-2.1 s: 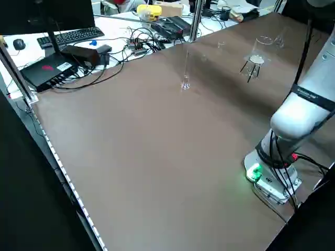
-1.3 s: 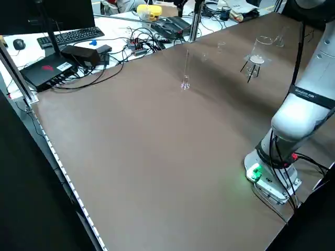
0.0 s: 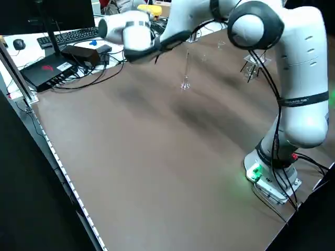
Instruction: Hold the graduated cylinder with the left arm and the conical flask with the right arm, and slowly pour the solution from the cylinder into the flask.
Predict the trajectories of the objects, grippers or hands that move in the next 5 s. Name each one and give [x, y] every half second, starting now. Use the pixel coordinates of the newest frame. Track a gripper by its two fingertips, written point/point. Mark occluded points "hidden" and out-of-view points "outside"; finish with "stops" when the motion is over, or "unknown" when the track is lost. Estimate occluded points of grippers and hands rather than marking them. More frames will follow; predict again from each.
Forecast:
glass graduated cylinder: [187, 70] [187, 70] [187, 70] [187, 70] [187, 70] [187, 70] [187, 70] [187, 69] [188, 68] [188, 67] [191, 60]
left gripper: [153, 35]/[148, 28] [164, 54]/[159, 46] [175, 67]/[169, 58] [185, 70]/[178, 61] [191, 71]/[183, 62] [194, 70]/[186, 62] [193, 70]/[187, 63] [192, 69]/[188, 65] [192, 67]/[188, 64] [193, 65]/[189, 62] [196, 57]/[192, 54]
right gripper: outside outside [291, 16]/[302, 19] [286, 23]/[297, 27] [283, 27]/[294, 31] [282, 28]/[292, 33] [281, 29]/[291, 34] [280, 30]/[290, 35] stops

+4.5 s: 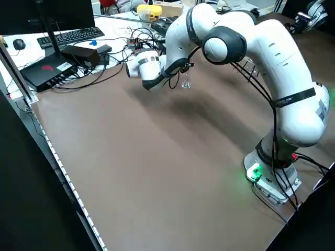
glass graduated cylinder: [188, 67] [191, 59] [199, 51] [211, 42] [222, 33] [232, 33] [235, 34] [238, 35] [239, 36] stops
left gripper: [193, 65]/[189, 62] [196, 57]/[192, 53] [205, 48]/[201, 44] [218, 39]/[214, 35] [231, 30]/[227, 26] [238, 33]/[235, 28] [241, 34]/[238, 29] [243, 35]/[241, 30] [246, 37]/[244, 31] [247, 38]/[245, 32] [248, 39]/[246, 33]
right gripper: [279, 29]/[288, 35] [279, 29]/[287, 34] [280, 29]/[287, 34] [280, 29]/[286, 33] [281, 29]/[286, 32] [281, 29]/[286, 32] [281, 29]/[286, 32] [282, 26]/[287, 28] [283, 22]/[288, 24] [284, 15]/[289, 18] [286, 8]/[291, 11]

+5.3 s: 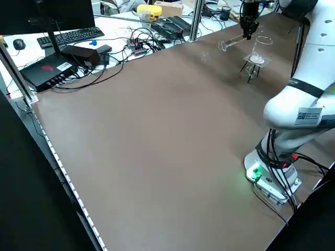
glass conical flask: hidden hidden [290, 8] [291, 9] [293, 10] [295, 12] [296, 13] [297, 14] [298, 15] [297, 16] [294, 17]
right gripper: [286, 5]/[292, 7] [287, 2]/[292, 5] [288, 1]/[293, 3] [289, 2]/[294, 4] [290, 3]/[295, 5] [290, 5]/[295, 5] [291, 7]/[296, 6] [291, 9]/[296, 7] [291, 10]/[295, 8] [289, 12]/[293, 9] [286, 13]/[291, 10]

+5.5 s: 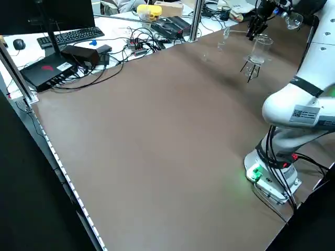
glass graduated cylinder: [247, 35] [247, 34] [248, 34] [241, 28] [231, 27] [217, 31] [202, 44] [193, 55] [187, 62] [185, 68] [184, 71]
left gripper: [250, 40]/[249, 34] [251, 39]/[250, 33] [252, 38]/[251, 32] [247, 29]/[244, 23] [238, 23]/[234, 19] [223, 23]/[219, 20] [208, 39]/[204, 35] [199, 51]/[195, 48] [194, 60]/[189, 56] [191, 65]/[186, 61] [191, 67]/[186, 63]
right gripper: [283, 15]/[287, 11] [283, 14]/[287, 10] [282, 12]/[287, 9] [281, 12]/[287, 10] [281, 11]/[287, 10] outside outside outside [259, 22]/[265, 23] [259, 23]/[265, 24] [258, 26]/[264, 27]

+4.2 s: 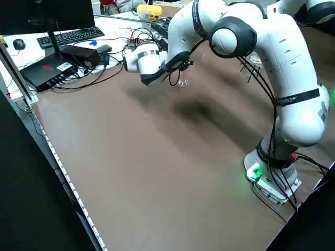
glass graduated cylinder: [185, 65] [185, 69] [184, 73] stops
glass conical flask: hidden hidden hidden hidden hidden [272, 26] [272, 26] [272, 27] [272, 25] [274, 20] [278, 11]
left gripper: [192, 63]/[187, 60] [191, 66]/[186, 62] [191, 68]/[185, 64] [185, 68]/[178, 59] [188, 53]/[179, 45] [194, 34]/[181, 29] [199, 26]/[182, 24] [202, 24]/[182, 24] [206, 22]/[188, 24] [209, 20]/[192, 24] [209, 19]/[193, 23]
right gripper: [259, 22]/[265, 23] [259, 24]/[264, 25] [258, 27]/[264, 28] [259, 25]/[265, 26] [263, 24]/[269, 25] [268, 23]/[274, 24] [270, 22]/[276, 23] [270, 22]/[276, 23] [271, 18]/[276, 19] [272, 12]/[278, 13] [275, 5]/[281, 5]

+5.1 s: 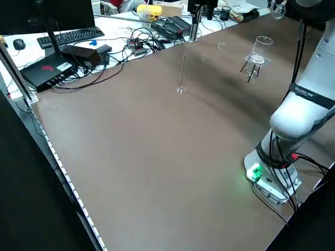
glass conical flask: [278, 9] [280, 9] [282, 18] [284, 29] [284, 35] stops
left gripper: [209, 19]/[194, 23] [208, 20]/[191, 23] [206, 19]/[190, 23] [204, 18]/[188, 21] [203, 17]/[188, 21] [203, 18]/[187, 21] stops
right gripper: [275, 4]/[282, 4] [278, 1]/[284, 2] [280, 9]/[286, 10] [283, 19]/[289, 21] [284, 25]/[290, 27] [284, 28]/[291, 29] [285, 25]/[293, 27] [285, 20]/[296, 23] [286, 15]/[298, 18] outside outside

